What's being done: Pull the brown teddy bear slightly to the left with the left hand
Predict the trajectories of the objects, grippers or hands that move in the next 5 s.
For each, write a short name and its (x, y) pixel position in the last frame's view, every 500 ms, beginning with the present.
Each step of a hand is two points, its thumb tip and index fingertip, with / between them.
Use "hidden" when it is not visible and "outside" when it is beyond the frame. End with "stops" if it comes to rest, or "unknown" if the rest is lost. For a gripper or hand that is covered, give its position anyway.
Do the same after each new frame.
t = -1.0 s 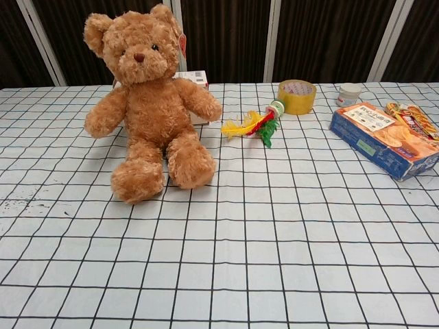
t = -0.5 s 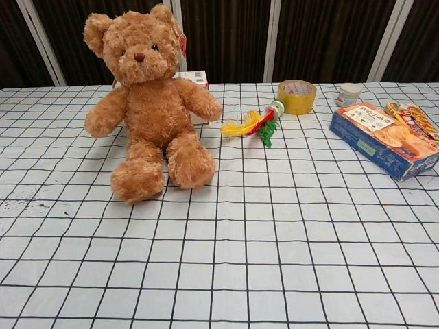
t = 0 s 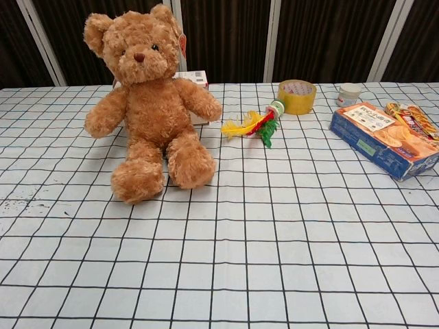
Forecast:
black robot hand with orange thumb: outside outside outside (27, 97)/(16, 90) (56, 102)/(45, 96) (90, 106)/(79, 102) (104, 109)/(92, 104) (112, 112)/(96, 106) (112, 112)/(98, 105) (106, 110)/(93, 105) (110, 99)/(95, 94)

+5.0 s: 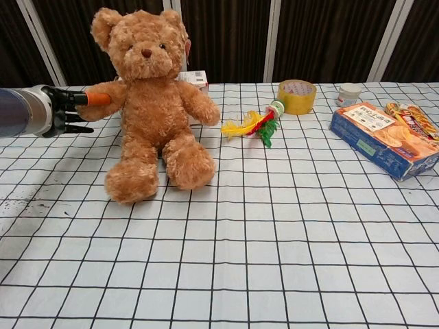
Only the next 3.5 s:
brown teddy bear: (150, 108) (134, 114) (137, 112) (134, 114) (129, 115) (133, 113) (136, 112) (136, 112)
black robot hand with orange thumb: (110, 99)/(95, 94) (102, 117)/(89, 110) (106, 108)/(92, 103) (105, 115)/(92, 110) (100, 120)/(88, 114) (106, 118)/(82, 112) (53, 86)/(33, 83) outside

